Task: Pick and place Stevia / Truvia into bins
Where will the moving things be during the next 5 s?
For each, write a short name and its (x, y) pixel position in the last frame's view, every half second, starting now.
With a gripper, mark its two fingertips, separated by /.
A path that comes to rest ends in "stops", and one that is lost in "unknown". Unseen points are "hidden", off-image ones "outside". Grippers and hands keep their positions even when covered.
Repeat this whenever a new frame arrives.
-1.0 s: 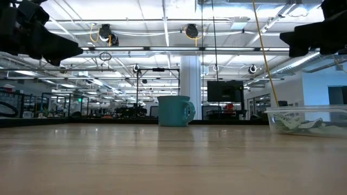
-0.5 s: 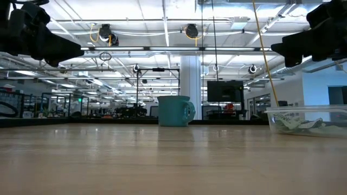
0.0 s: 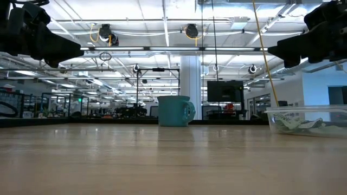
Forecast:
robot's right gripper: (279, 56)/(271, 60) (276, 28)/(269, 35) stops

